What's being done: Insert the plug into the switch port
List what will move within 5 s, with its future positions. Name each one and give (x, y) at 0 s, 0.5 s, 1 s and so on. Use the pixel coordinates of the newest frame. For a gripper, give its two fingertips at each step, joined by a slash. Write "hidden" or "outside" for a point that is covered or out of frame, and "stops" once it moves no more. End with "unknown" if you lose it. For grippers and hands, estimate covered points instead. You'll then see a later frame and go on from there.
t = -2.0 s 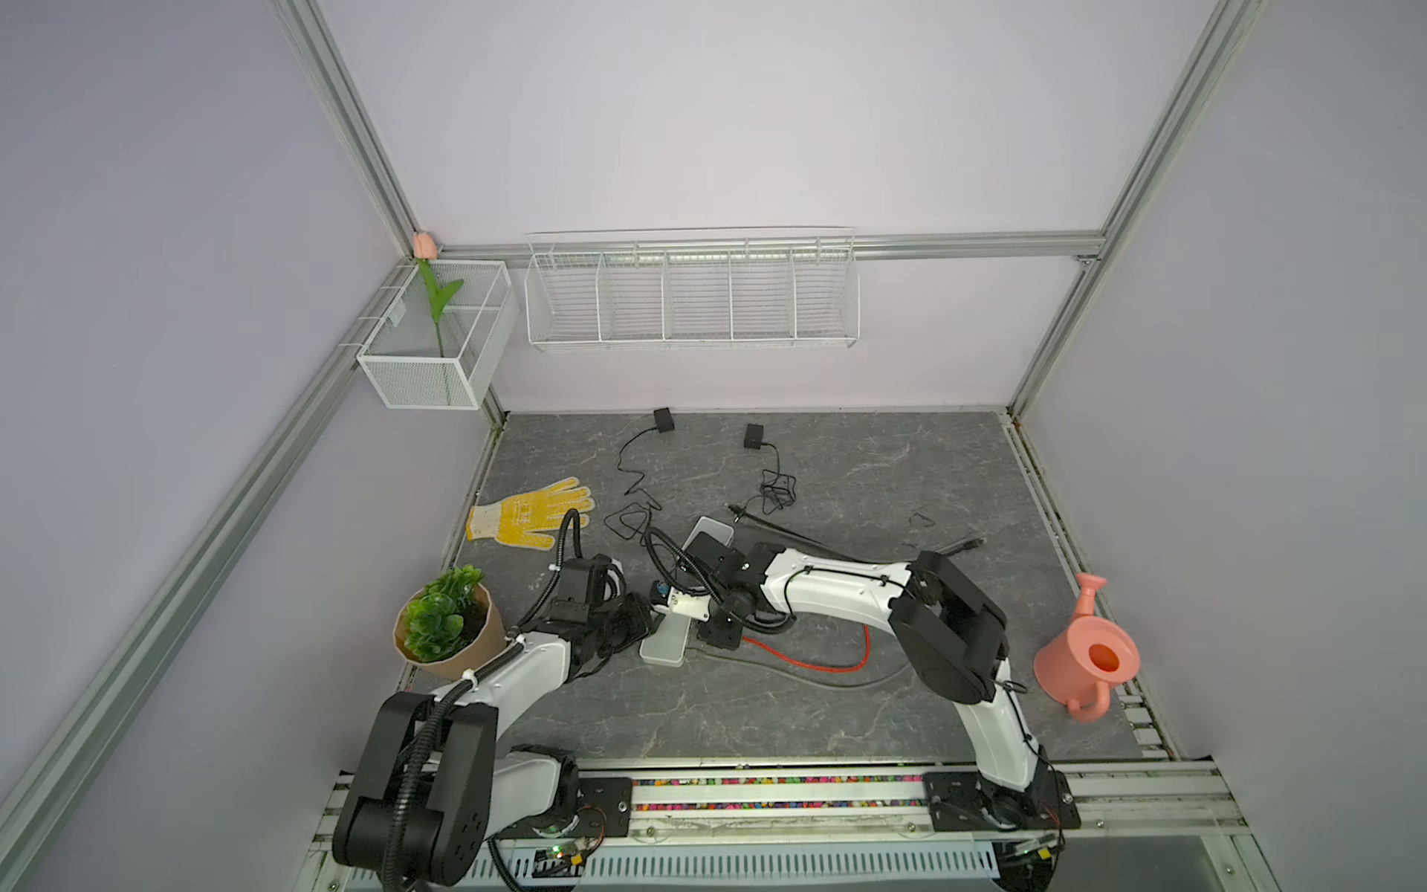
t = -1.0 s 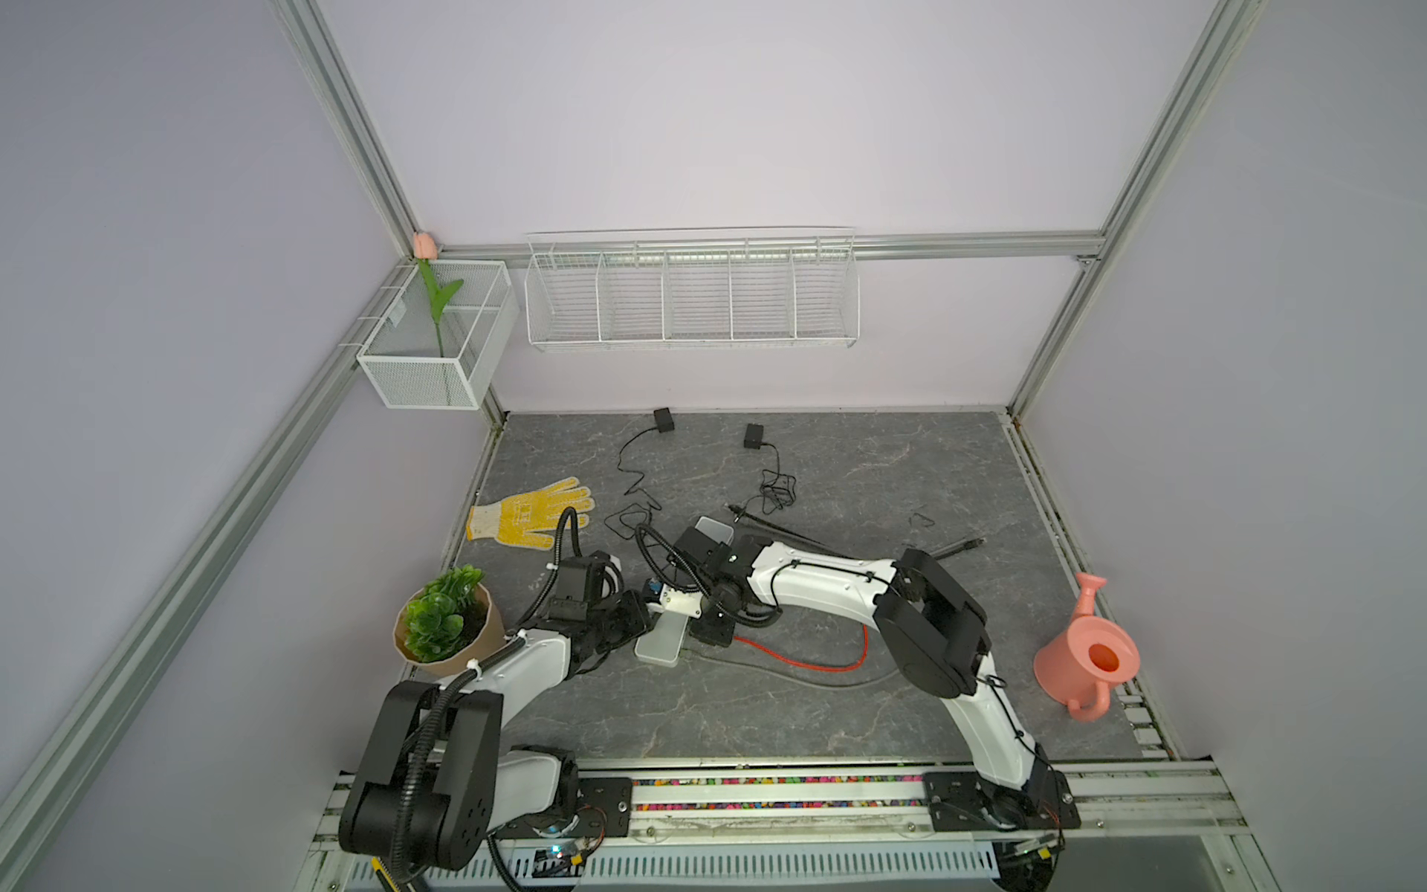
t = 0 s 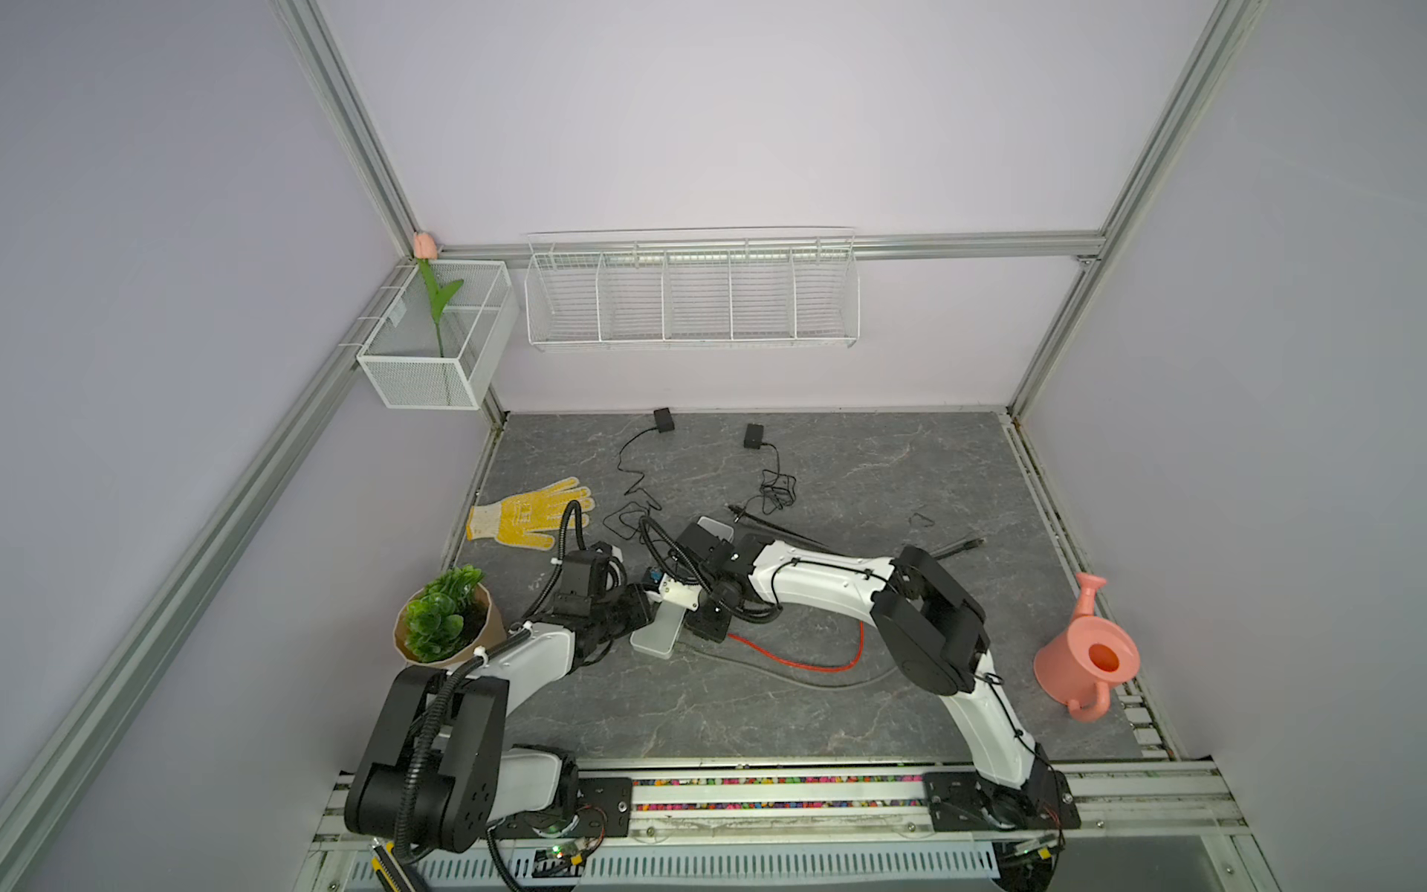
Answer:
left gripper: (647, 622)/(656, 604) (651, 625)/(660, 607) (651, 624)/(660, 606) (647, 618)/(653, 600) (647, 622)/(656, 604) (649, 609)/(656, 593) (662, 546)/(664, 526) (698, 544)/(702, 523) (713, 551)/(717, 526) (719, 559)/(726, 531) (724, 564)/(731, 535)
right gripper: (687, 629)/(696, 620) (690, 633)/(698, 623) (696, 634)/(705, 623) (709, 631)/(718, 620) (709, 638)/(718, 627) (696, 631)/(705, 620) (742, 549)/(754, 537) (741, 519)/(752, 511) (739, 513)/(751, 506) stops

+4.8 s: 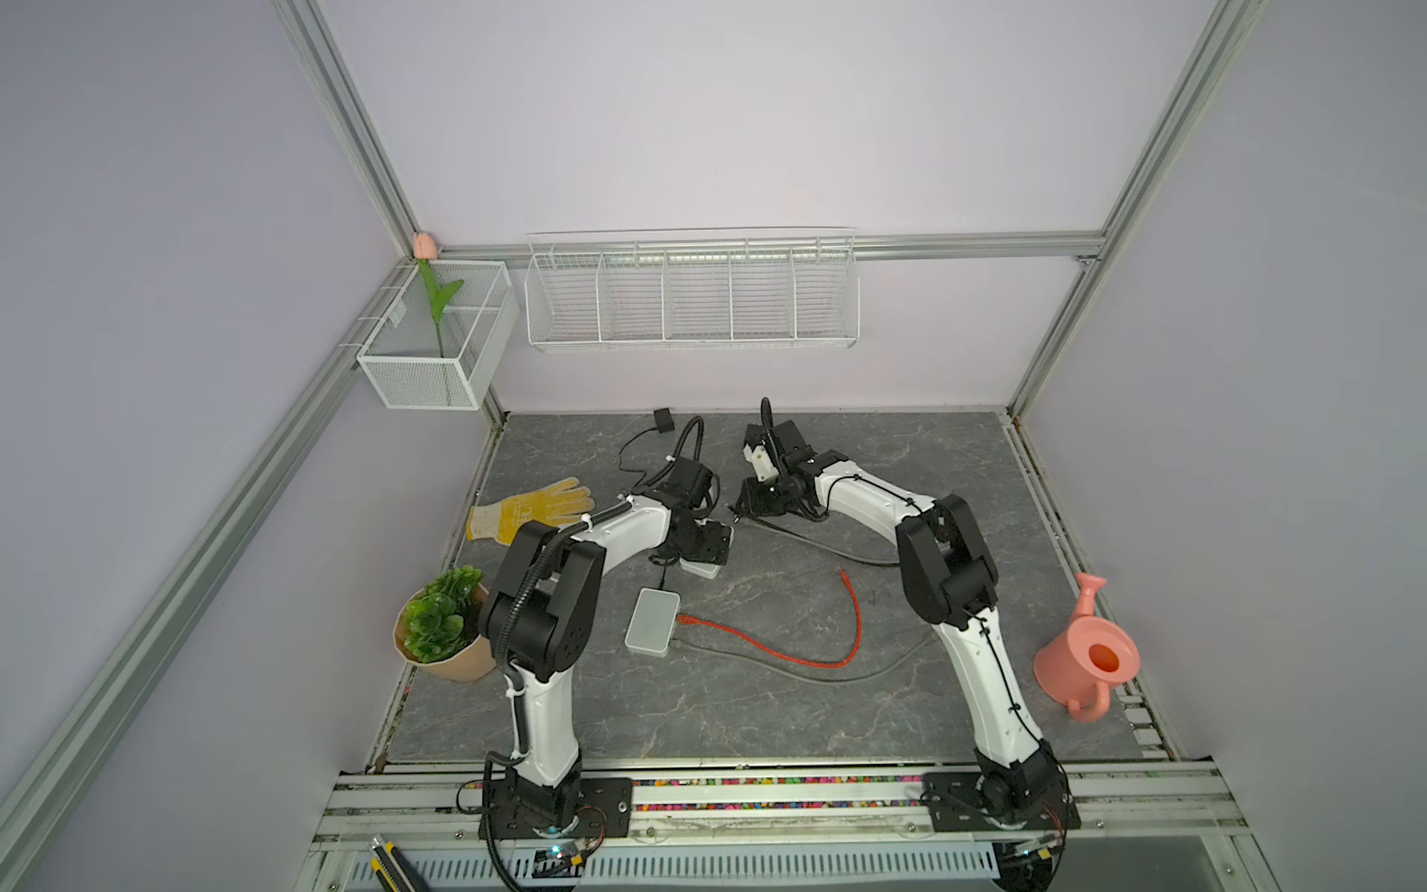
small grey-white network switch: (707, 549) (707, 549) (707, 549) (707, 549) (707, 549) hidden hidden hidden hidden hidden (1117, 618)
black network cable: (854, 553) (854, 553) (854, 553) (854, 553) (863, 550) (905, 536) (948, 521) (966, 515) stops
left gripper: (725, 564)/(731, 535) (723, 564)/(731, 535) (722, 564)/(731, 535) (722, 564)/(731, 535) (723, 565)/(732, 536) (716, 555)/(723, 528) (710, 546)/(715, 520) (711, 542)/(718, 517) (738, 549)/(749, 525) (756, 557)/(771, 535) (761, 553)/(776, 532)
right gripper: (734, 511)/(742, 504) (732, 511)/(741, 504) (733, 509)/(742, 503) (739, 508)/(748, 502) (756, 494)/(764, 483) (787, 501)/(792, 487) (819, 508)/(820, 491) (895, 519)/(899, 496) (1014, 580)/(1022, 557) (1070, 629)/(1079, 613) (1107, 592)/(1106, 577)

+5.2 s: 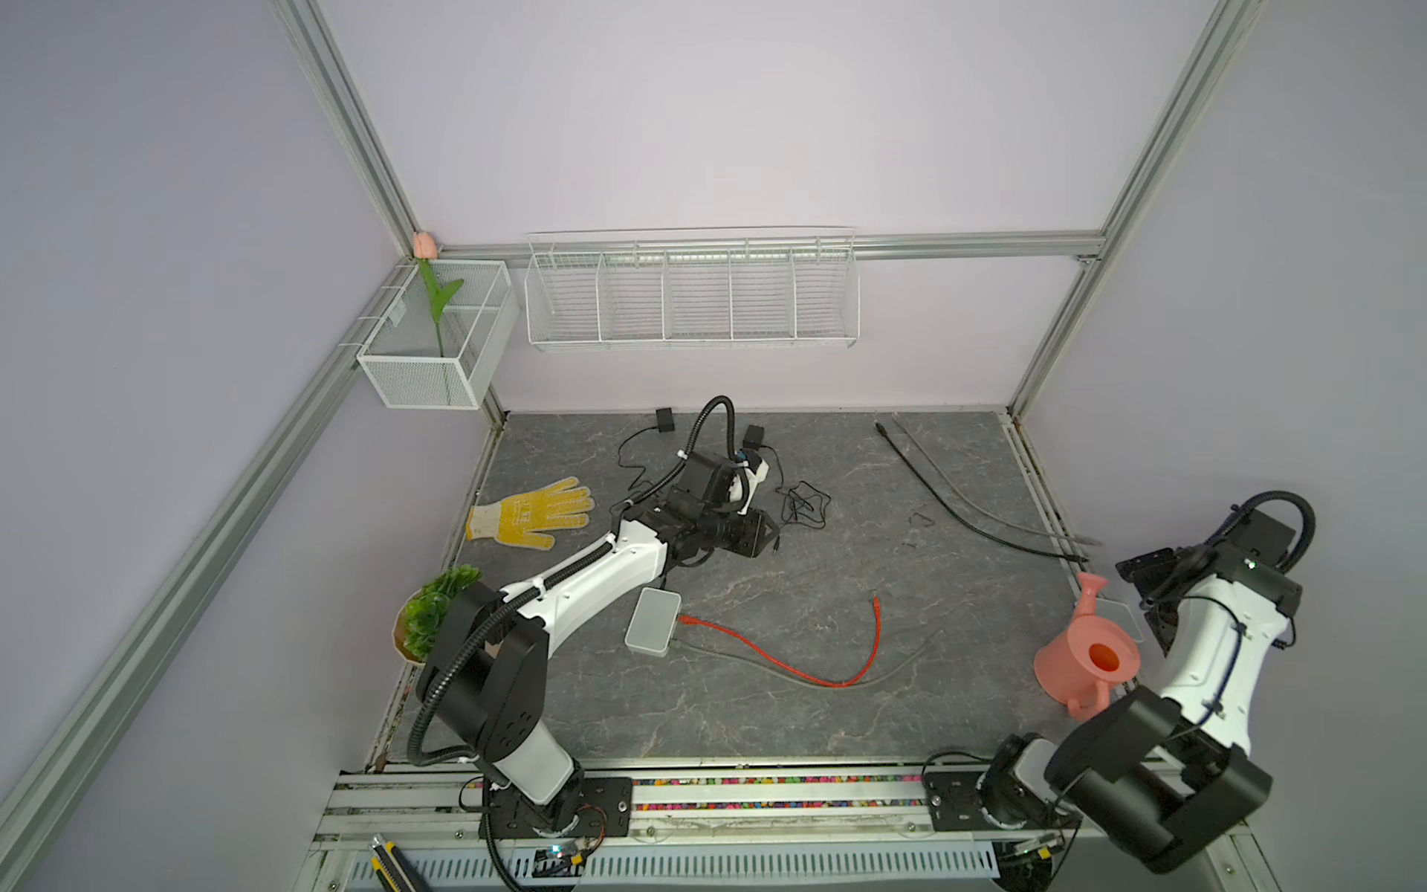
pink watering can: (1086, 656) (1086, 656) (1084, 656) (1082, 657) (1081, 658) (1081, 658) (1081, 658) (1078, 659) (1059, 669) stops
right gripper: (1121, 578)/(1117, 562) (1119, 580)/(1115, 564) (1103, 578)/(1096, 562) (1094, 581)/(1087, 565) (1089, 583)/(1083, 567) (1082, 577)/(1078, 561) (1088, 585)/(1081, 569) (1085, 592)/(1080, 574) (1071, 604)/(1063, 588) stops

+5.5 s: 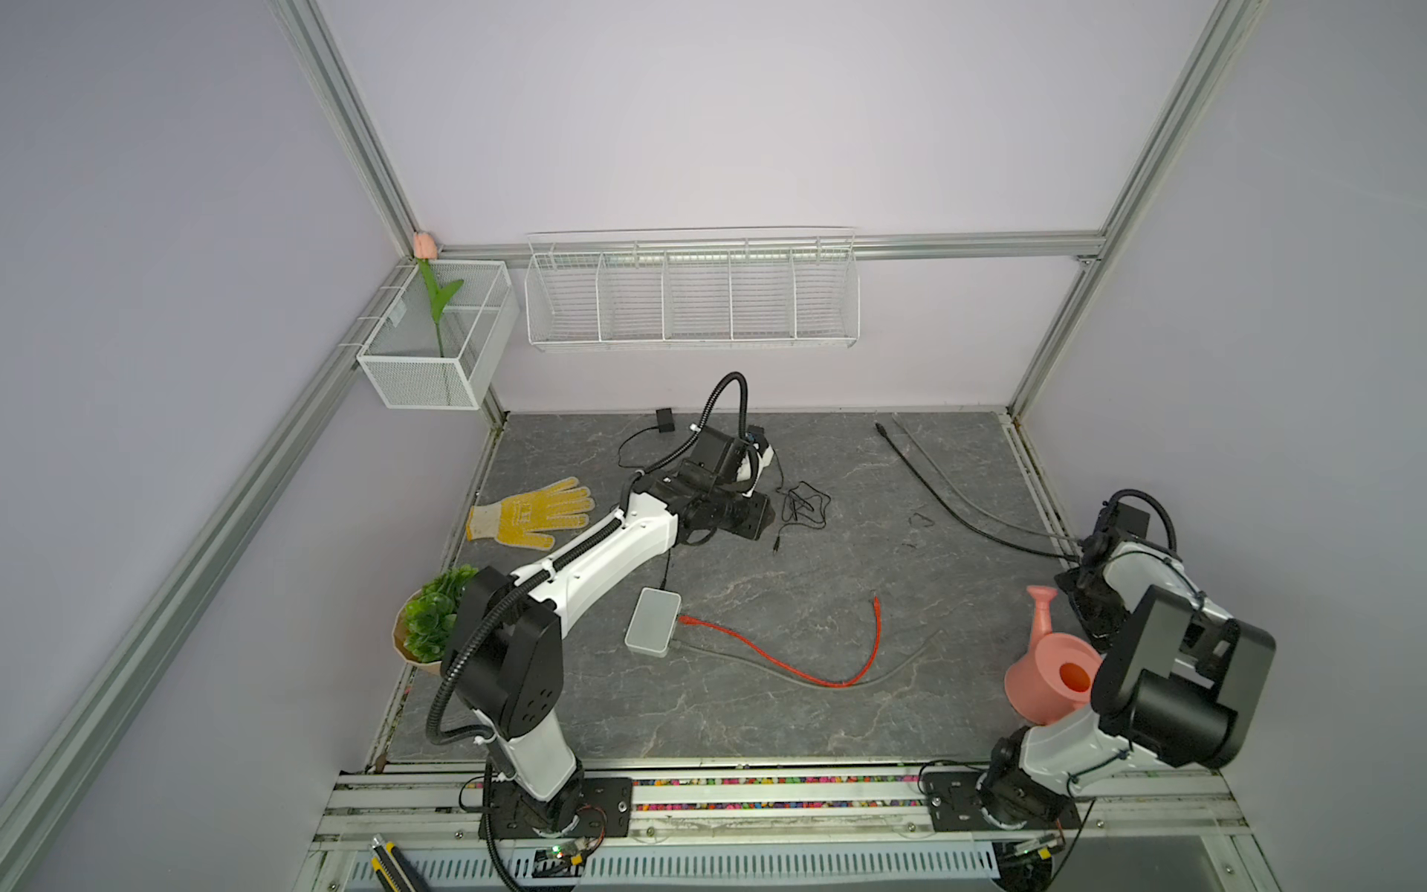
left gripper: (758, 535)/(771, 515) (758, 533)/(774, 513) (766, 531)/(782, 511) (854, 502)/(872, 485) (921, 542)/(943, 528) (904, 538)/(926, 523) (885, 550)/(906, 534) (877, 538)/(897, 522) (870, 543)/(889, 529) stops
right gripper: (1064, 595)/(1057, 580) (1064, 592)/(1057, 574) (1065, 603)/(1059, 585) (1089, 590)/(1084, 570) (1067, 612)/(1059, 592) (1086, 594)/(1077, 577) (1081, 553)/(1072, 539) (1062, 572)/(1049, 560) (1061, 585)/(1046, 574) (1059, 591)/(1044, 580) (1063, 599)/(1047, 588)

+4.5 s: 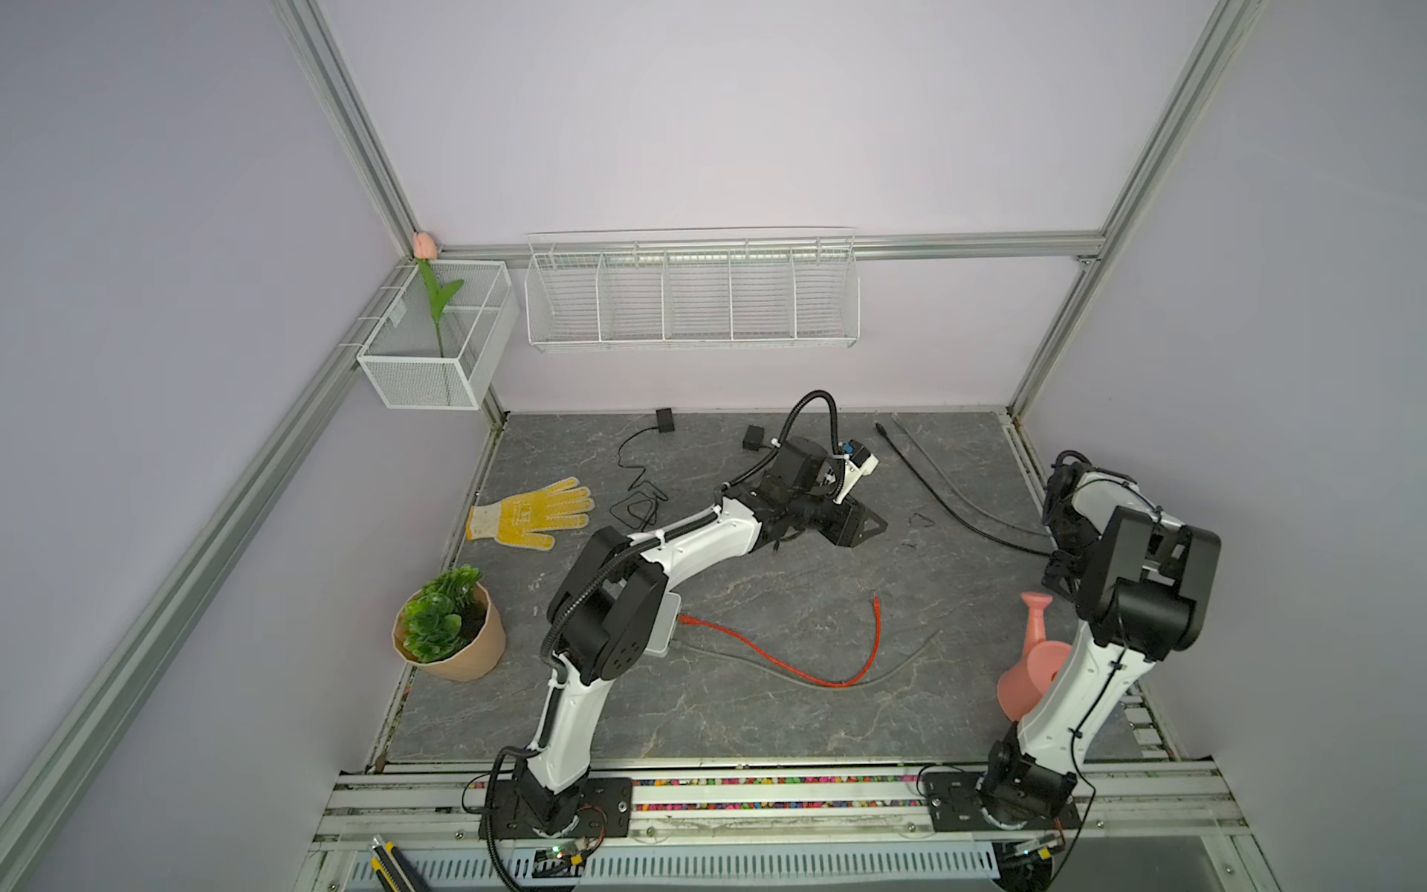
small grey-white network switch: hidden hidden hidden hidden hidden hidden hidden (847, 473) (819, 480) (797, 487) (790, 480)
left gripper: (867, 540)/(887, 524) (864, 540)/(882, 526) (861, 540)/(879, 526) (859, 536)/(878, 521) (858, 534)/(878, 518) (842, 522)/(859, 505) (810, 524)/(827, 502) (791, 552)/(809, 526) (786, 544)/(805, 516) (777, 524)/(797, 496) (770, 511)/(788, 489)
right gripper: (1059, 591)/(1043, 580) (1063, 598)/(1047, 587) (1065, 600)/(1050, 589) (1068, 598)/(1054, 587) (1066, 594)/(1053, 583) (1035, 559)/(1022, 547) (965, 525)/(957, 512) (882, 509)/(875, 498) (841, 517)/(835, 505) (821, 526)/(814, 514) (812, 522)/(806, 511)

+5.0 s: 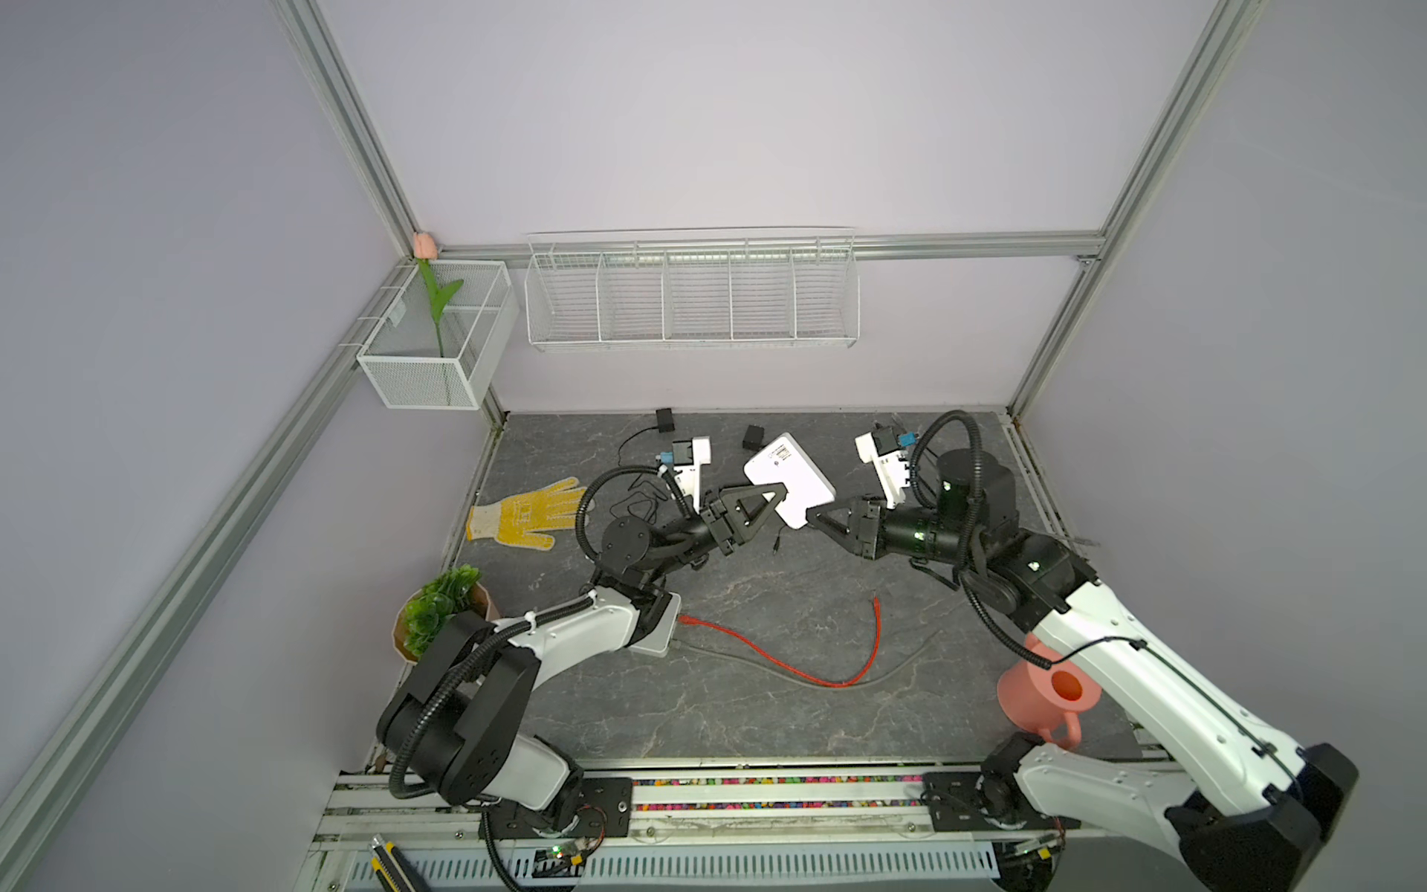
small grey-white network switch: (789, 479) (731, 473) (682, 531) (677, 544) (672, 554) (669, 555) (667, 557) (681, 572) (697, 589) (714, 606) (714, 612)
black power adapter with cord and plug: (785, 482) (785, 482) (785, 482) (785, 482) (785, 482) (785, 482) (785, 482) (778, 485) (771, 489) (764, 492) (753, 494)
left gripper: (769, 511)/(787, 488) (716, 504)/(731, 484) (676, 557)/(689, 542) (669, 569)/(683, 555) (664, 578)/(677, 564) (662, 580)/(675, 564) (660, 580)/(674, 566) (675, 595)/(682, 582) (692, 613)/(691, 600) (709, 631)/(701, 618) (710, 637)/(701, 623)
right gripper: (812, 522)/(805, 511) (861, 542)/(834, 502) (803, 520)/(798, 502) (789, 530)/(776, 521) (778, 539)/(761, 537) (778, 544)/(763, 542) (776, 546)/(767, 544) (772, 553)/(765, 549) (768, 562)/(763, 555) (763, 570)/(761, 561) (740, 574)/(736, 565)

